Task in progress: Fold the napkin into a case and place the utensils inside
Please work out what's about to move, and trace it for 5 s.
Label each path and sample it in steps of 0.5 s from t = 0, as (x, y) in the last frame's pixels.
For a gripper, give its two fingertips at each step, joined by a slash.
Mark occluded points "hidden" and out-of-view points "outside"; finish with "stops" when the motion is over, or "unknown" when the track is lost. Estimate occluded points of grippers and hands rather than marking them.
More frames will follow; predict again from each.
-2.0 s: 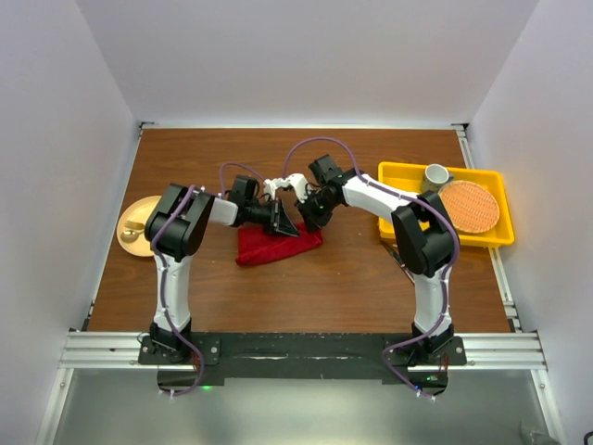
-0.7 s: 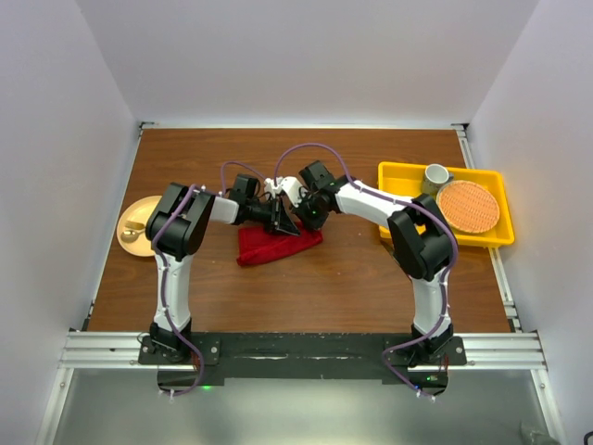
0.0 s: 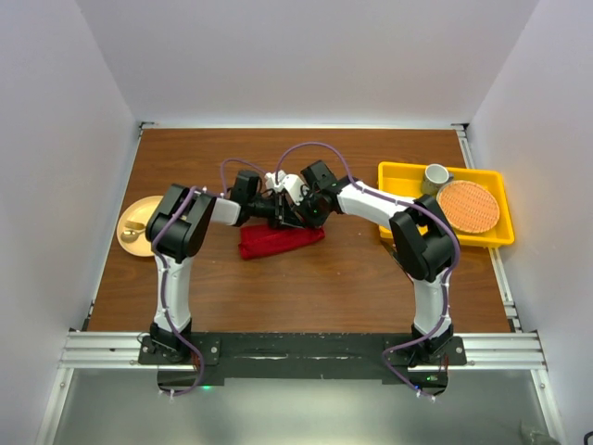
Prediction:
robot's left gripper: (305, 226)/(305, 226) (296, 224)/(299, 222) (289, 227)/(293, 225) (296, 226)/(297, 226) (299, 219)/(299, 219) (297, 225)/(297, 225) stops
robot's right gripper: (309, 224)/(309, 224) (309, 223)/(309, 223) (309, 223)/(309, 223) (308, 223)/(309, 223) (308, 223)/(308, 222) (307, 219)/(308, 217) (308, 222)/(313, 214) (307, 224)/(312, 216) (309, 220)/(309, 220) (304, 222)/(311, 211) (301, 225)/(305, 215)

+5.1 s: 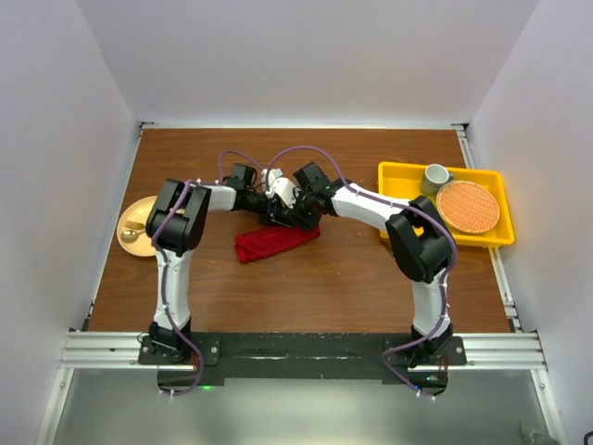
robot's left gripper: (294, 226)/(294, 226) (293, 226)/(293, 226) (278, 228)/(281, 226) (277, 231)/(277, 231) (279, 218)/(279, 218) (278, 221)/(278, 221) stops
robot's right gripper: (302, 227)/(306, 217) (305, 222)/(305, 222) (304, 220)/(304, 220) (303, 220)/(303, 220) (303, 218)/(303, 218) (303, 218)/(304, 217) (302, 216)/(306, 207) (306, 219)/(309, 212) (308, 216)/(308, 216) (304, 215)/(307, 209) (299, 204)/(300, 202)

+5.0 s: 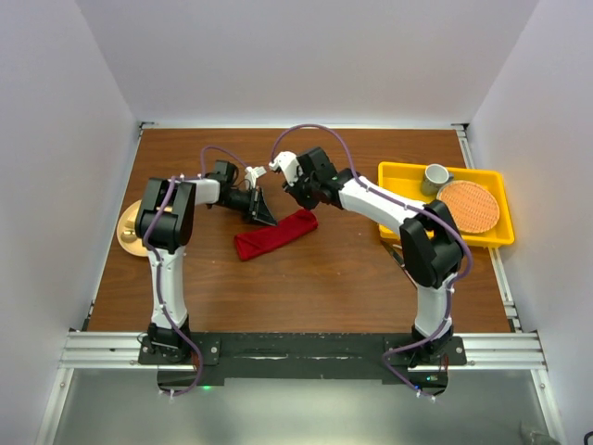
robot's left gripper: (276, 225)/(276, 225) (276, 225)/(276, 225) (276, 225)/(276, 225) (276, 225)/(276, 225) (276, 225)/(276, 225) (276, 225)/(276, 225) (276, 224)/(276, 224) (270, 220)/(272, 219) (249, 194)/(250, 194) (265, 227)/(265, 227) (265, 228)/(265, 228)
robot's right gripper: (298, 204)/(301, 200) (303, 228)/(306, 224) (295, 212)/(312, 188) (298, 221)/(311, 196) (298, 224)/(311, 198) (283, 210)/(289, 196) (287, 226)/(292, 213) (291, 226)/(293, 221) (293, 230)/(295, 225) (294, 230)/(296, 225) (290, 220)/(297, 214)

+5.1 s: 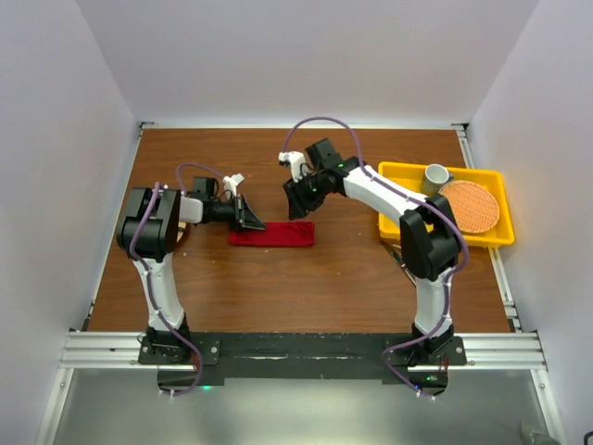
red cloth napkin: (271, 234) (271, 235) (271, 235) (271, 235) (271, 235) (272, 237) (274, 239) (274, 240) (275, 240) (285, 218) (279, 222)
robot's left gripper: (265, 228)/(265, 228) (265, 228)/(265, 228) (264, 228)/(264, 228) (264, 229)/(264, 229) (264, 229)/(264, 229) (267, 230)/(267, 230) (269, 231)/(269, 231) (269, 232)/(269, 232) (267, 229)/(270, 228) (231, 187)/(237, 186) (211, 201)/(217, 200)
robot's right gripper: (291, 217)/(298, 212) (303, 237)/(306, 236) (299, 225)/(303, 225) (288, 231)/(291, 232) (289, 223)/(294, 224) (285, 214)/(291, 205) (286, 230)/(290, 223) (287, 234)/(288, 231) (289, 232)/(289, 232) (298, 204)/(298, 204) (283, 230)/(283, 230)

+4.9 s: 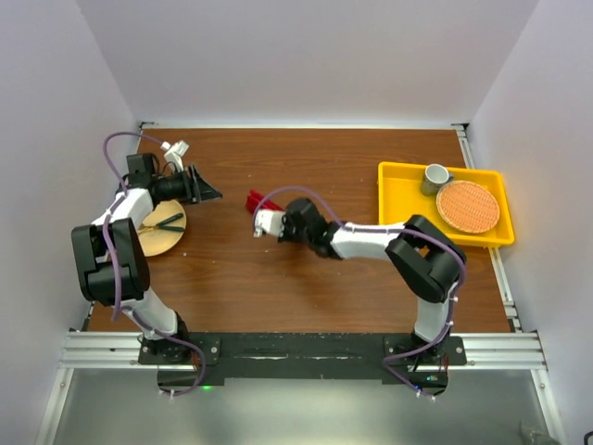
red cloth napkin: (283, 215) (270, 238) (268, 257) (269, 262) (269, 262) (268, 263) (268, 261) (267, 249) (268, 249) (274, 246) (290, 235)
robot's left gripper: (215, 196)/(221, 195) (206, 211)/(213, 211) (205, 222)/(212, 223) (205, 231)/(210, 233) (232, 241)/(232, 241) (238, 263)/(238, 263) (241, 249)/(241, 249) (235, 210)/(237, 212) (226, 238)/(234, 246) (243, 248)/(250, 270) (270, 219)/(277, 240)
robot's right gripper: (290, 222)/(290, 222) (279, 240)/(279, 240) (278, 265)/(278, 263) (282, 285)/(276, 261) (286, 256)/(290, 233) (302, 276)/(301, 266) (296, 287)/(295, 270) (289, 255)/(295, 232) (300, 274)/(308, 253) (325, 238)/(340, 222) (348, 225)/(366, 212)

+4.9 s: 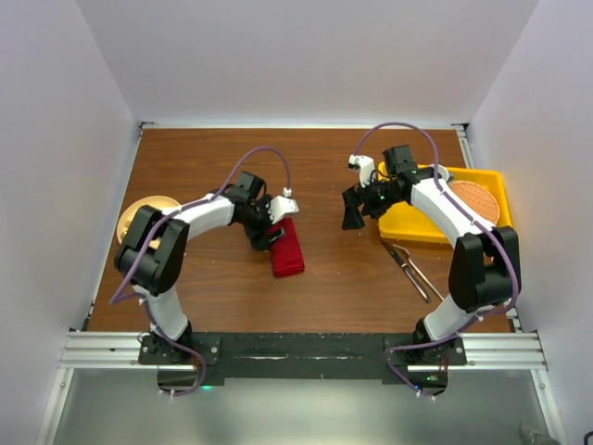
red cloth napkin: (285, 238) (301, 226) stops
metal table knife: (406, 271) (406, 271) (406, 271) (406, 271) (405, 271) (401, 271) (397, 271) (383, 253) (358, 228) (335, 214) (323, 208)
robot's left gripper: (263, 226)/(270, 248) (281, 210)/(287, 231) (245, 199)/(263, 220) (239, 190)/(261, 210) (243, 192)/(263, 211) (243, 192)/(263, 211) (241, 192)/(261, 212) (245, 196)/(265, 213) (276, 195)/(284, 211) (292, 176)/(290, 187) (307, 176)/(303, 185)
robot's right gripper: (343, 227)/(360, 214) (362, 222)/(381, 207) (402, 248)/(419, 236) (416, 274)/(426, 265) (410, 272)/(417, 265) (405, 279)/(411, 272) (405, 277)/(405, 277) (388, 254)/(388, 254) (359, 230)/(359, 230) (334, 215)/(334, 215) (324, 214)/(324, 213)

